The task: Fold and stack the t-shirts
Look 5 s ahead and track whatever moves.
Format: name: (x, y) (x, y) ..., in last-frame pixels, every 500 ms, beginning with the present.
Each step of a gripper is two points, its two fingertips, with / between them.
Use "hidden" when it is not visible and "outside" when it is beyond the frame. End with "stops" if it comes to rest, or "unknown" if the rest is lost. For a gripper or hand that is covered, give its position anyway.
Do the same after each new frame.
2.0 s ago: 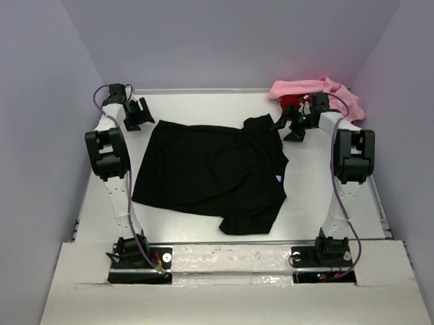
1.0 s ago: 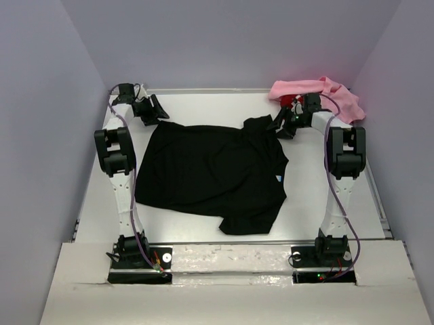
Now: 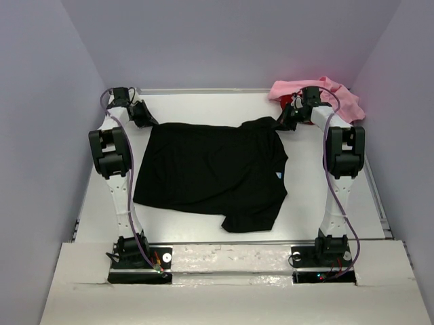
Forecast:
robot's left gripper: (158, 123)/(158, 123) (157, 117)/(157, 117) (157, 123)/(157, 123) (157, 129)/(157, 129) (155, 129)/(155, 129) (156, 138)/(156, 138) (153, 142)/(153, 142) (145, 150)/(162, 142) (152, 142)/(167, 134) (165, 150)/(178, 141) (140, 136)/(158, 129)
robot's right gripper: (271, 128)/(271, 128) (272, 130)/(272, 130) (271, 134)/(271, 134) (268, 152)/(268, 152) (269, 162)/(269, 162) (268, 167)/(268, 167) (268, 166)/(268, 166) stops

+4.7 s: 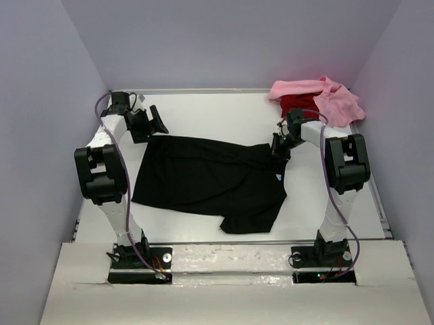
robot's left gripper: (151, 140)/(168, 132) (146, 134)/(163, 126) (186, 147)/(196, 137) (206, 144)/(216, 136) (202, 150)/(214, 143) (197, 151)/(210, 145) (194, 154)/(207, 148) stops
robot's right gripper: (266, 164)/(266, 164) (266, 164)/(266, 164) (266, 164)/(266, 164) (266, 163)/(266, 163) (265, 155)/(269, 157) (264, 149)/(276, 154) (255, 132)/(262, 137) (257, 124)/(263, 128) (251, 131)/(257, 135) (244, 143)/(244, 143) (246, 143)/(246, 143)

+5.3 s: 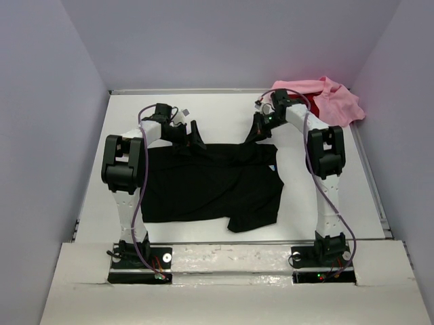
robot's right gripper: (246, 143)/(246, 143) (242, 155)/(242, 155) (244, 157)/(244, 157) (250, 175)/(250, 175) (250, 176)/(266, 177) (254, 171)/(254, 171) (231, 162)/(236, 161) (228, 170)/(234, 165) (229, 166)/(235, 163) (229, 167)/(234, 164) (231, 168)/(231, 168)

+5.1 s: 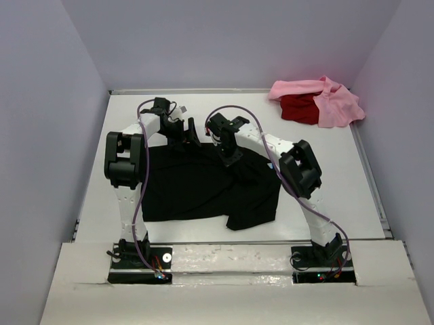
robot's right gripper: (231, 168)/(231, 168) (231, 174)/(231, 174) (227, 180)/(227, 180) (221, 188)/(232, 183) (216, 178)/(228, 172) (237, 160)/(249, 157) (258, 140)/(269, 143) (270, 141)/(280, 146) (266, 157)/(274, 163) (264, 152)/(272, 157) (265, 153)/(270, 156)

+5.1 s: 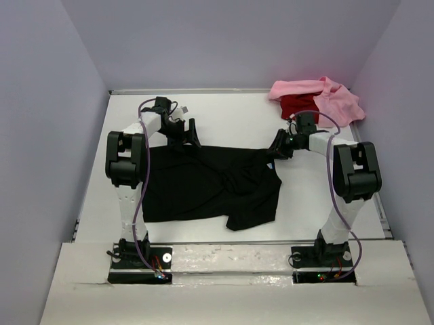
black t-shirt: (209, 184) (210, 182) (213, 177) (214, 176) (216, 173) (219, 172) stops
robot's left gripper: (185, 152)/(200, 147) (185, 152)/(200, 147) (185, 152)/(200, 148) (185, 152)/(200, 148) (184, 152)/(200, 148) (187, 159)/(203, 155) (189, 160)/(205, 158) (189, 157)/(206, 154) (183, 192)/(201, 184) (179, 201)/(195, 186) (171, 215)/(182, 194)
robot's right gripper: (265, 154)/(269, 156) (264, 141)/(264, 141) (261, 133)/(261, 133) (260, 130)/(260, 130) (263, 121)/(263, 121) (260, 114)/(260, 114) (257, 103)/(264, 112) (262, 115)/(271, 122) (265, 126)/(276, 132) (275, 120)/(286, 127) (274, 122)/(283, 129)

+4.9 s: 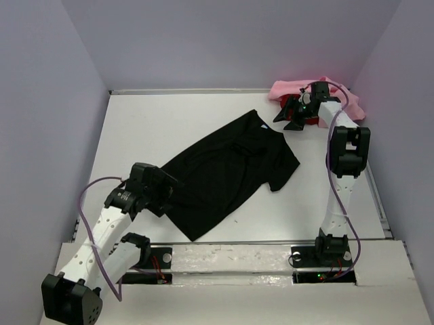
black t-shirt: (222, 171) (222, 171) (222, 170) (223, 169) (228, 166) (234, 162) (233, 159) (228, 160) stops
robot's left gripper: (172, 205)/(183, 185) (172, 230)/(182, 209) (187, 215)/(193, 202) (189, 209)/(189, 208) (189, 193)/(189, 193) (193, 173)/(193, 173) (180, 166)/(180, 166) (171, 171)/(171, 171) (152, 173)/(168, 160) (148, 176)/(165, 164) (151, 163)/(168, 153)
robot's right gripper: (274, 121)/(284, 128) (272, 126)/(282, 133) (269, 128)/(278, 133) (274, 134)/(274, 134) (281, 141)/(281, 141) (296, 150)/(296, 150) (299, 157)/(299, 157) (299, 157)/(299, 157) (294, 154)/(303, 160) (292, 151)/(304, 159) (288, 153)/(303, 164)

